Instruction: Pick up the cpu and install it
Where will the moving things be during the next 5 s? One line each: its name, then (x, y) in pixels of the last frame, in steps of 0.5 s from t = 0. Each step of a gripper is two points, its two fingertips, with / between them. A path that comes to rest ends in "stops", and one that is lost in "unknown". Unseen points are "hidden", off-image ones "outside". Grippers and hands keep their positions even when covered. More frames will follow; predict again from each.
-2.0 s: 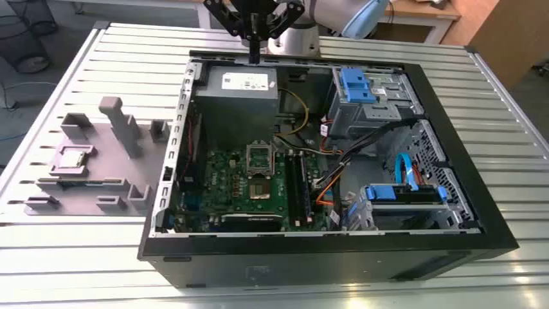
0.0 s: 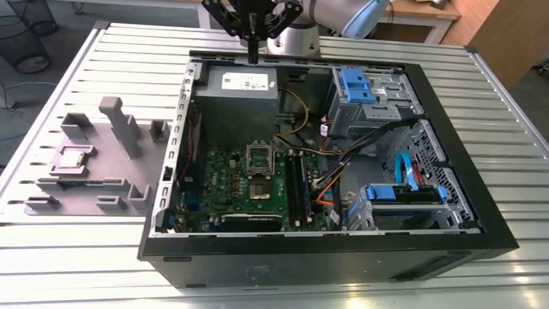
gripper: (254, 64)/(254, 64) (250, 64)/(249, 64) (244, 64)/(243, 64) (238, 64)/(237, 64) (232, 64)/(231, 64) (226, 64)/(226, 64) (221, 64)/(220, 64) (214, 64)/(213, 64) (208, 63)/(208, 63) (203, 63)/(203, 63) (198, 64)/(198, 64)

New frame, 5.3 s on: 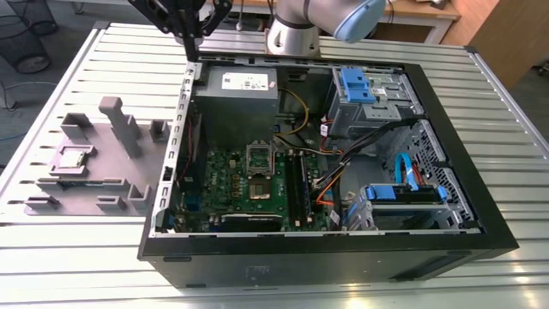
gripper: (195, 64)/(195, 64) (189, 64)/(189, 64) (183, 64)/(183, 64) (175, 64)/(175, 64) (167, 64)/(167, 64) (159, 64)/(159, 64) (153, 64)/(152, 64) (146, 64)/(145, 64) (140, 64)/(139, 64) (135, 64)/(134, 64) (131, 64)/(131, 64)

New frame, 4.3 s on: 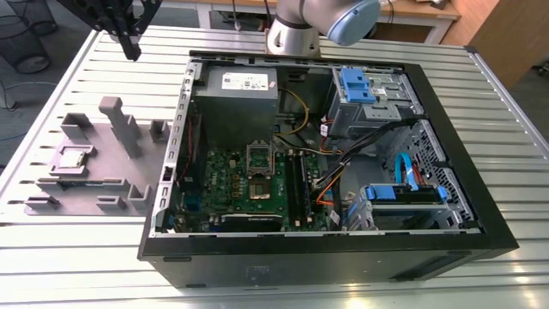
gripper: (137, 64)/(136, 64) (132, 64)/(132, 64) (129, 64)/(129, 64) (127, 64)/(127, 64) (126, 64)/(126, 64) (125, 64)/(124, 64) (122, 65)/(122, 65) (120, 66)/(119, 66) (118, 66)/(118, 66) (116, 66)/(115, 66) (113, 67)/(113, 67)

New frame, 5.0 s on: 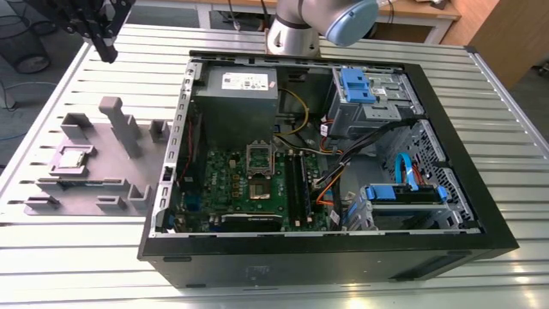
gripper: (113, 67)/(113, 67) (111, 67)/(111, 67) (109, 68)/(109, 68) (107, 68)/(106, 68) (104, 68)/(103, 68) (101, 69)/(100, 69) (98, 70)/(98, 70) (98, 72)/(98, 72) (99, 75)/(98, 75) stops

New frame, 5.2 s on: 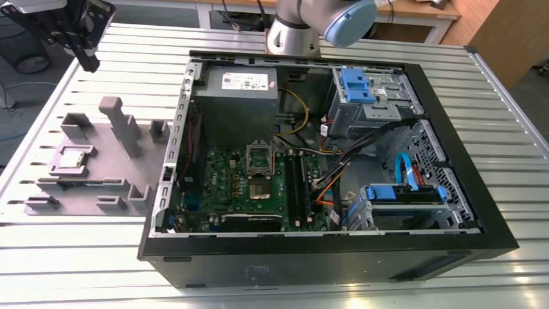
gripper: (96, 77)/(96, 77) (96, 77)/(95, 77) (95, 79)/(95, 79) (95, 82)/(95, 82) (95, 84)/(95, 84) (95, 86)/(95, 86) (95, 87)/(95, 87) (95, 88)/(95, 88) stops

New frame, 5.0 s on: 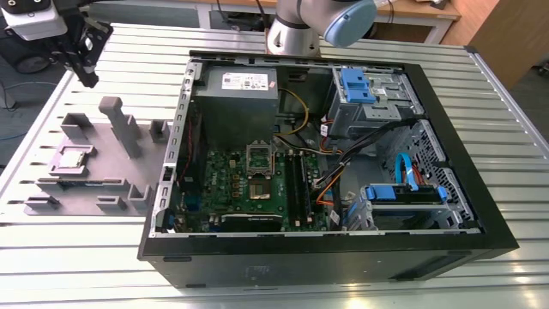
gripper: (96, 92)/(96, 92) (95, 95)/(95, 95) (94, 97)/(93, 97) (90, 100)/(90, 100) (87, 103)/(86, 103) (84, 106)/(84, 106) (81, 108)/(81, 108) (79, 111)/(79, 111) (79, 113)/(78, 113) stops

